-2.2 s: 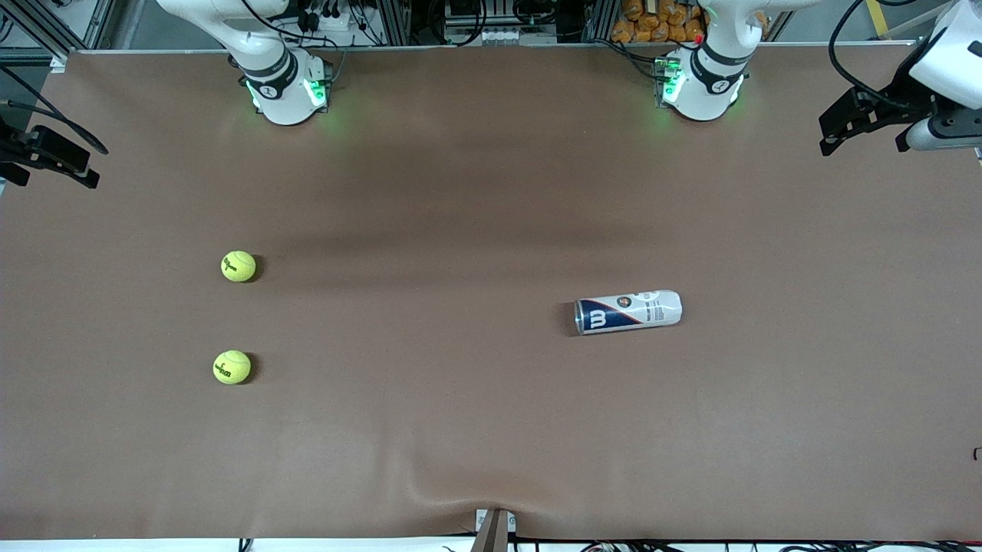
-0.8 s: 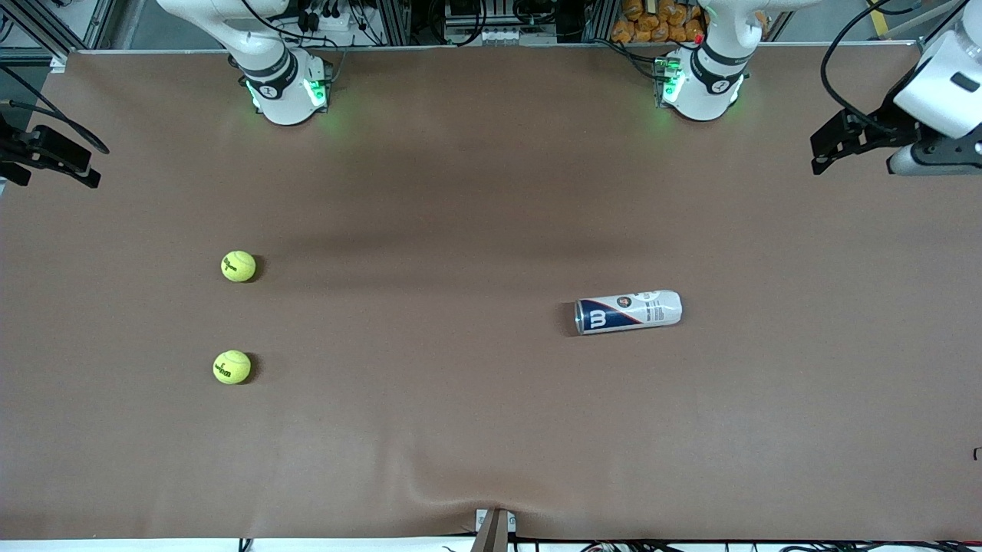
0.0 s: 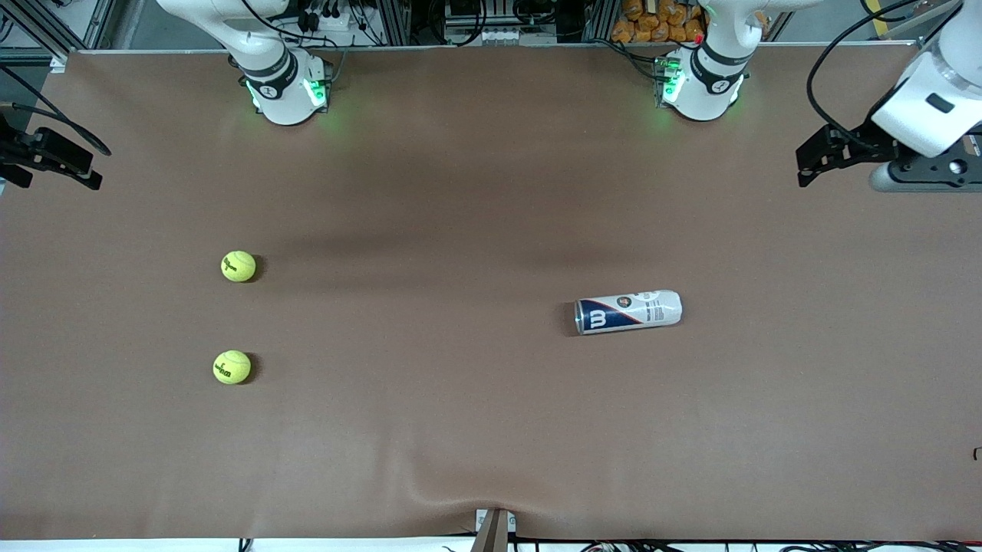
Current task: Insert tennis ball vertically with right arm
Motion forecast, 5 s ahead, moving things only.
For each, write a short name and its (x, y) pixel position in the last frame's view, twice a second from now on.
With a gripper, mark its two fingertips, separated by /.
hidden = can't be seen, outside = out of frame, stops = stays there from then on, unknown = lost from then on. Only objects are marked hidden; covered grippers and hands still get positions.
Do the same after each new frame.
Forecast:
robot's left gripper: (800, 185)/(867, 185) (739, 194)/(803, 203) (684, 218)/(738, 240) (674, 246)/(716, 280) (670, 272)/(694, 315) (667, 273)/(680, 316) (663, 283)/(671, 324) (658, 284)/(664, 324) stops
robot's right gripper: (34, 183)/(99, 185) (13, 151)/(77, 157) outside/(28, 139) outside outside/(7, 173) (25, 194)/(81, 227) (24, 214)/(76, 245) (39, 220)/(86, 251) (65, 208)/(108, 238) (75, 203)/(119, 232) (97, 243)/(141, 269)

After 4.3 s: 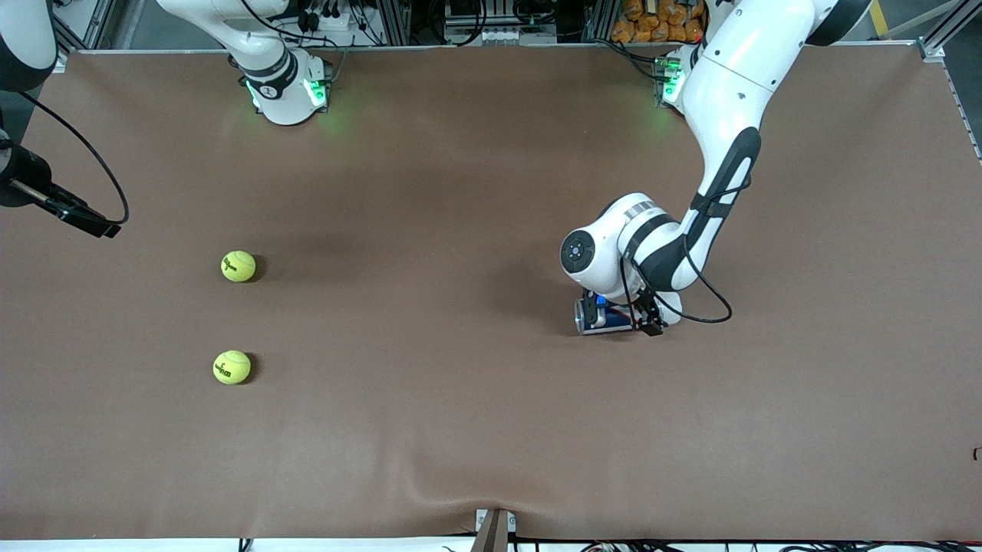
white and blue tennis ball can: (628, 311) (628, 311) (628, 311) (628, 311) (628, 311) (628, 311) (603, 313) (563, 316) (502, 321) (457, 318) (459, 319)
robot's left gripper: (656, 285)/(662, 323) (655, 283)/(661, 322) (658, 286)/(664, 324) (657, 289)/(663, 327) (657, 290)/(663, 327) (658, 294)/(663, 324) (653, 301)/(657, 330) (589, 299)/(596, 329) (524, 314)/(534, 344) (464, 315)/(478, 342) (452, 324)/(469, 350)
robot's right gripper: (72, 202)/(115, 232) (90, 226)/(134, 252) (128, 284)/(170, 308) (159, 330)/(201, 345) (195, 364)/(238, 360) (205, 367)/(247, 361) (209, 373)/(251, 364) (216, 379)/(257, 366) (210, 381)/(251, 365) (218, 379)/(249, 366) (221, 375)/(249, 364)

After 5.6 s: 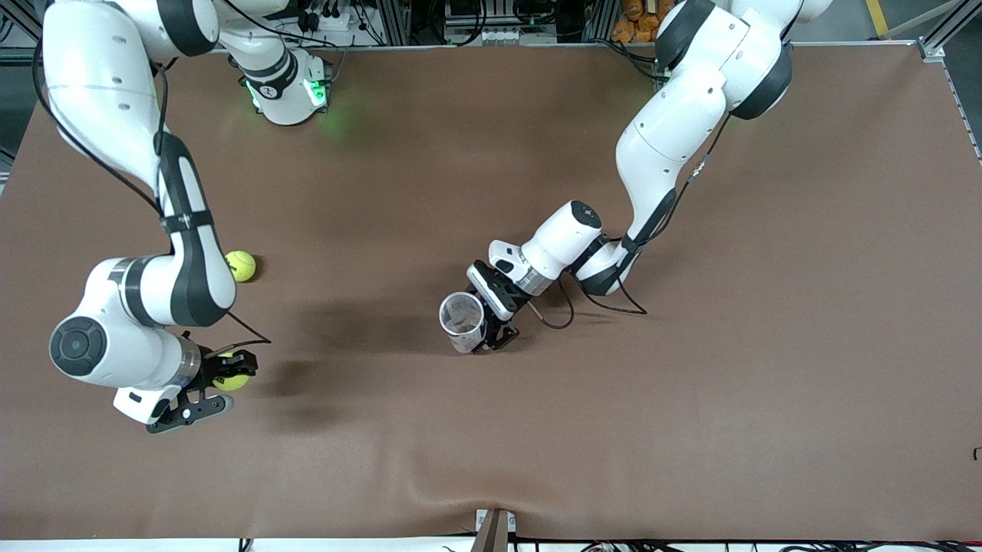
yellow tennis ball: (230, 370) (300, 357) (371, 343) (430, 325) (459, 314) (463, 316) (467, 320) (468, 325) stops
robot's right gripper: (221, 382)/(252, 372) (285, 367)/(318, 366) (357, 350)/(389, 357) (434, 322)/(464, 333) (445, 315)/(476, 325) (451, 309)/(482, 319) (441, 306)/(486, 320) (380, 318)/(426, 334) (291, 306)/(336, 321) (227, 260)/(272, 272) (191, 258)/(232, 267)

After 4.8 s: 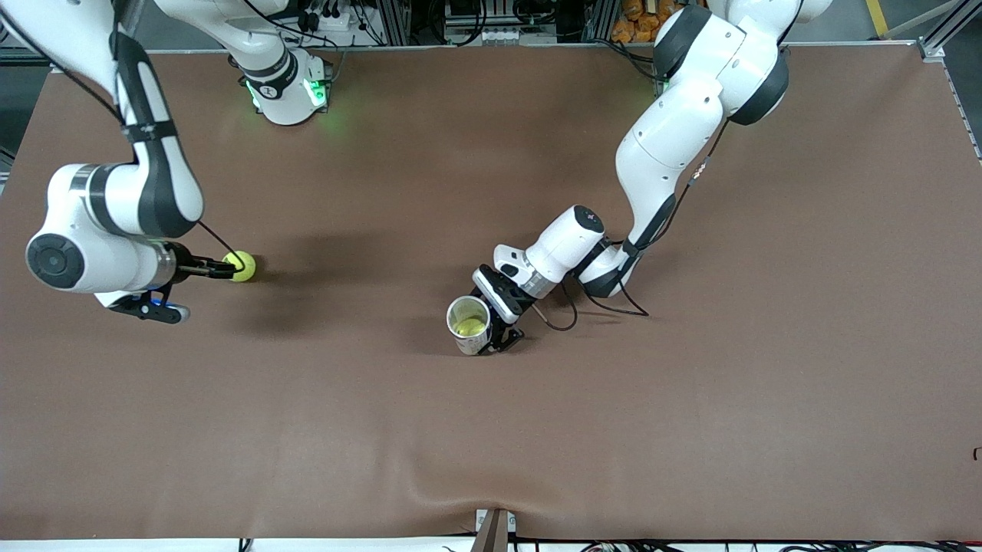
yellow tennis ball: (238, 265) (238, 265) (238, 265) (237, 267) (235, 273) (227, 296) (264, 314) (327, 321) (394, 313) (440, 305) (470, 305)
robot's right gripper: (186, 258)/(229, 268) (207, 258)/(247, 265) (224, 253)/(262, 260) (228, 257)/(262, 264) (229, 262)/(257, 267) (210, 286)/(240, 291) (255, 316)/(286, 322) (320, 314)/(351, 326) (379, 309)/(411, 324) (438, 298)/(472, 309) (460, 297)/(497, 303)

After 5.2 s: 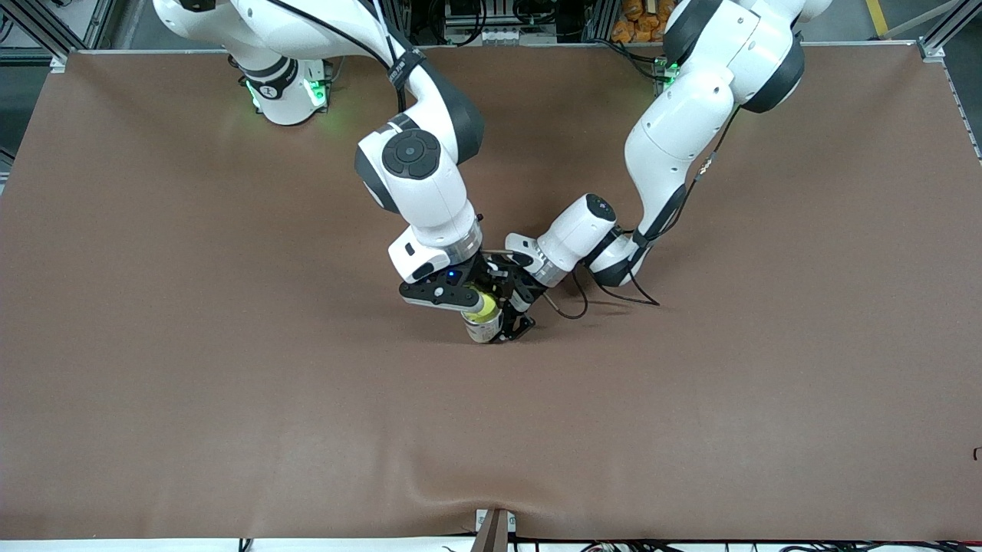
robot's left gripper: (471, 316)/(490, 342) (471, 317)/(490, 342) (471, 316)/(490, 342) (470, 314)/(489, 341) (468, 310)/(492, 342) (480, 309)/(504, 340) (523, 310)/(550, 341) (594, 331)/(624, 361) (627, 357)/(663, 384) (629, 380)/(668, 405) (628, 399)/(670, 422)
robot's right gripper: (464, 299)/(500, 303) (458, 296)/(504, 303) (429, 306)/(475, 315) (327, 299)/(376, 310) (238, 286)/(287, 292) (127, 262)/(178, 263) (75, 248)/(130, 250) (56, 250)/(114, 253) (56, 230)/(115, 228) (60, 210)/(120, 211) (39, 202)/(101, 201)

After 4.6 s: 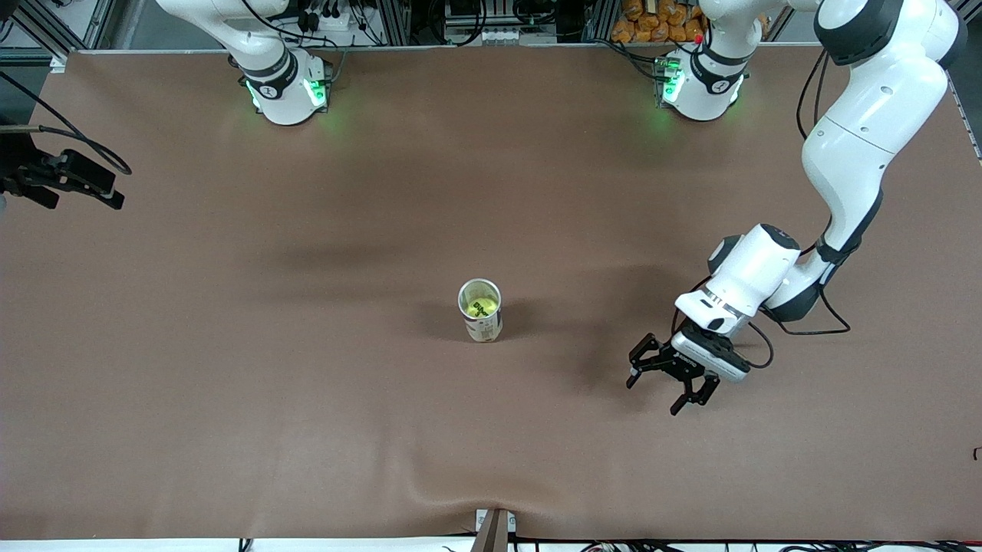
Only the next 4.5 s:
robot's left gripper: (630, 388)/(671, 412) (631, 405)/(674, 427) (627, 418)/(672, 436) (627, 393)/(677, 409) (672, 294)/(728, 303) (786, 249)/(846, 243) (830, 238)/(889, 227) (849, 217)/(915, 205) (853, 203)/(917, 192) (859, 191)/(922, 178)
robot's right gripper: (61, 205)/(121, 205) (28, 200)/(91, 200) (25, 200)/(88, 200) (37, 184)/(97, 190) (25, 181)/(87, 187) stops

